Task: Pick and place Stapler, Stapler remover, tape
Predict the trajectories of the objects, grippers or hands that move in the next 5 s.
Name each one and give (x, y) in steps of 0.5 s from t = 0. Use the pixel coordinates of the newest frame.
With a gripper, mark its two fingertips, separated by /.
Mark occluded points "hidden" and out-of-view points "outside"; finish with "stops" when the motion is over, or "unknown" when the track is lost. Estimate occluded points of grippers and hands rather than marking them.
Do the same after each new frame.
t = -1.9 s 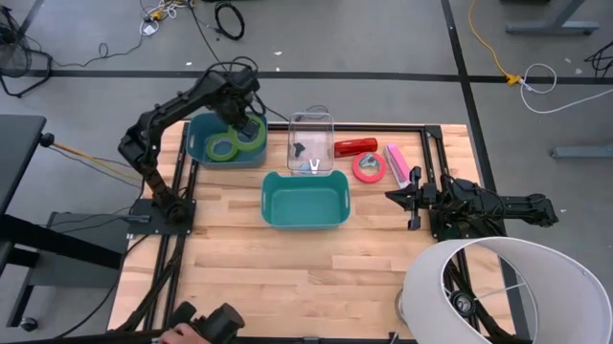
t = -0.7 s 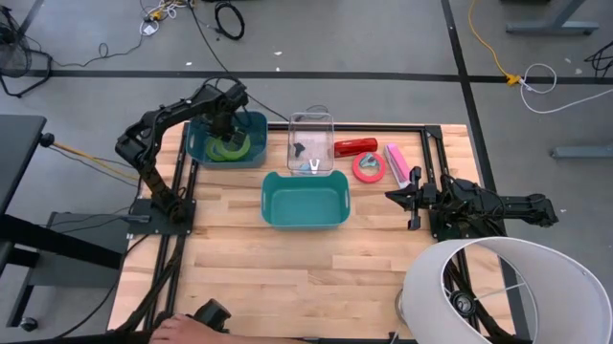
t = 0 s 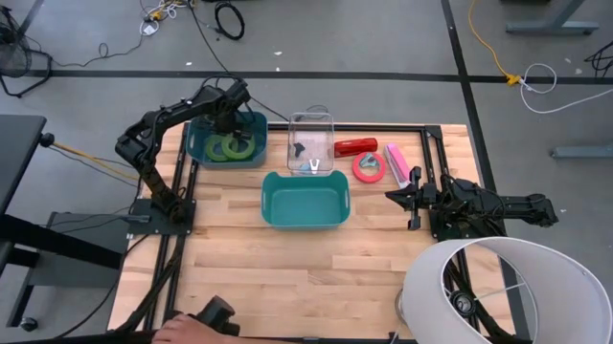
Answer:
robot's left gripper: (224, 135)/(235, 137) (226, 134)/(241, 138) (243, 132)/(256, 138) (262, 130)/(273, 137) (271, 139)/(278, 148) (283, 154)/(286, 160) (294, 170)/(295, 176) (298, 188)/(299, 192) (296, 188)/(296, 189) (291, 184)/(291, 184) (271, 201)/(271, 202)

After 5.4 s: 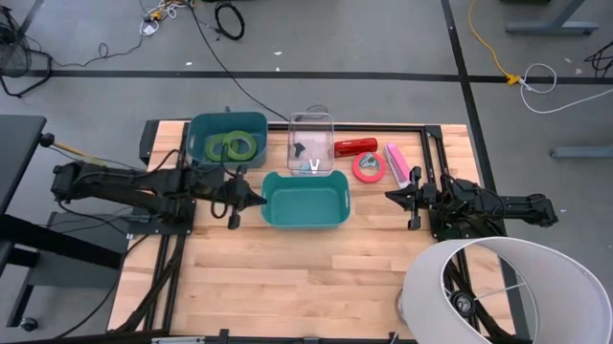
robot's left gripper: (267, 202)/(267, 202) (259, 206)/(259, 207) (250, 201)/(250, 201) (244, 199)/(244, 200) (240, 199)/(240, 199) (240, 203)/(240, 203) (241, 204)/(241, 204) (241, 203)/(241, 203) (244, 197)/(244, 197) stops

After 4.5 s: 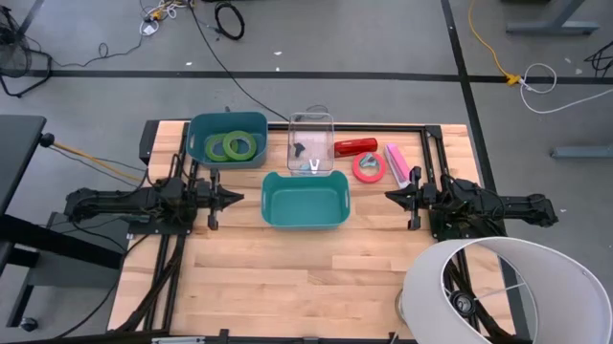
robot's right gripper: (384, 195)/(385, 194) (384, 195)/(384, 194) (384, 195)/(385, 194) (384, 195)/(384, 194) (384, 195)/(384, 194) (385, 189)/(385, 187) (392, 178)/(392, 177) (409, 164)/(409, 163) (435, 147)/(435, 146) (468, 114)/(468, 113) (489, 98)/(489, 97)

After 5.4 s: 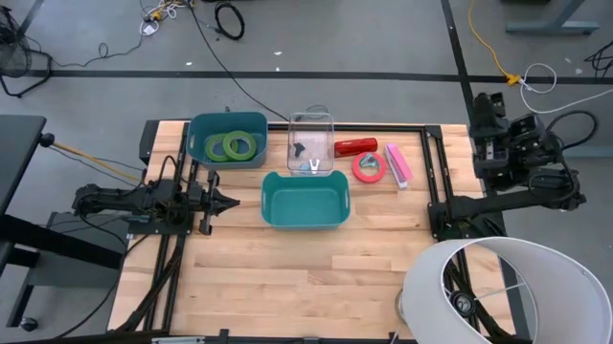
robot's right gripper: (474, 97)/(474, 96) (415, 109)/(416, 108) (387, 140)/(388, 139) (374, 160)/(375, 159) (367, 166)/(368, 165) (363, 168)/(363, 167) (362, 158)/(363, 157) (363, 157)/(363, 156) (372, 169)/(373, 164) (373, 167)/(371, 156) (373, 161)/(370, 153)

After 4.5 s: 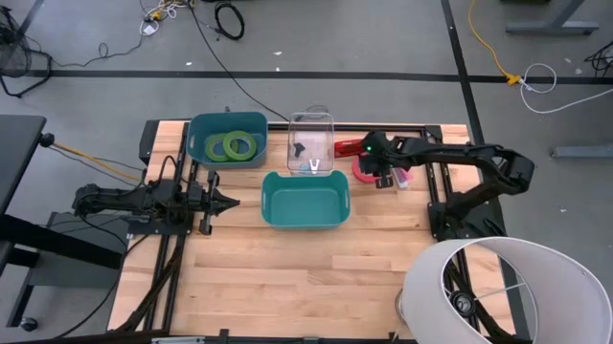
robot's right gripper: (373, 167)/(371, 156) (373, 161)/(370, 153) (374, 160)/(370, 153) (370, 159)/(366, 153) (371, 158)/(368, 154) (372, 156)/(370, 153) (371, 154)/(371, 154) (370, 155)/(370, 155) (368, 155)/(368, 155) (367, 149)/(367, 149) (366, 147)/(366, 147)

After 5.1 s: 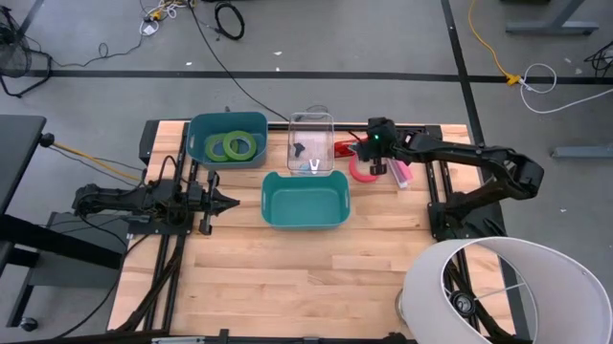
light blue staple remover: (353, 148) (343, 133) (331, 132) (321, 134) (313, 136) (312, 142) (314, 138) (316, 142) (315, 150) stops
robot's right gripper: (364, 144)/(364, 144) (352, 130)/(352, 130) (337, 139)/(337, 138) (329, 134)/(329, 134) (321, 136)/(321, 136) (319, 143)/(319, 143) (322, 138)/(322, 137) (323, 135)/(323, 134) (322, 137)/(324, 132) (325, 136)/(328, 130) (340, 146)/(344, 136)

